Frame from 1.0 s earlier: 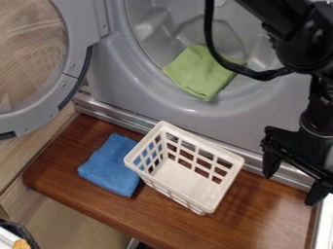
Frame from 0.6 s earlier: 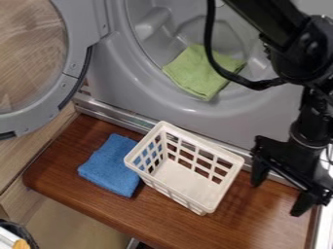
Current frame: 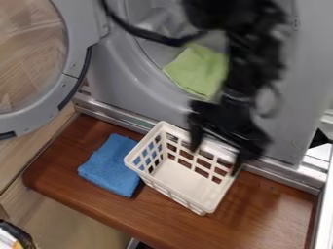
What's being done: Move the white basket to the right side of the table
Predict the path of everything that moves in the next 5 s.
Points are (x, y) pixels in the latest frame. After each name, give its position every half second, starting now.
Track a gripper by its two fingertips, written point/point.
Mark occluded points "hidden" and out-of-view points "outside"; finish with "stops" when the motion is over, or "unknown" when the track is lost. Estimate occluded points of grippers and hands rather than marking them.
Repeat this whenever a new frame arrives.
white plastic basket: (185, 168) (185, 168) (185, 168) (186, 168) (190, 167) (201, 165) (206, 166) (217, 175) (239, 199) (254, 214) (263, 215)
black robot gripper: (193, 151)/(233, 175) (129, 140)/(165, 158) (123, 146)/(155, 159) (128, 153)/(151, 166) (135, 160)/(148, 170) (146, 154)/(156, 163) (148, 151)/(160, 160) (153, 161)/(166, 170) (173, 188)/(186, 197) (188, 206)/(201, 216) (196, 211)/(209, 221)

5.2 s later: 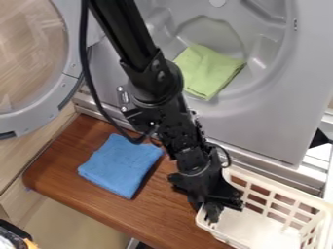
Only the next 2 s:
black robot gripper: (199, 212)/(213, 222) (191, 203)/(226, 216) (178, 178)/(215, 195) (140, 149)/(177, 165) (100, 132)/(137, 142)

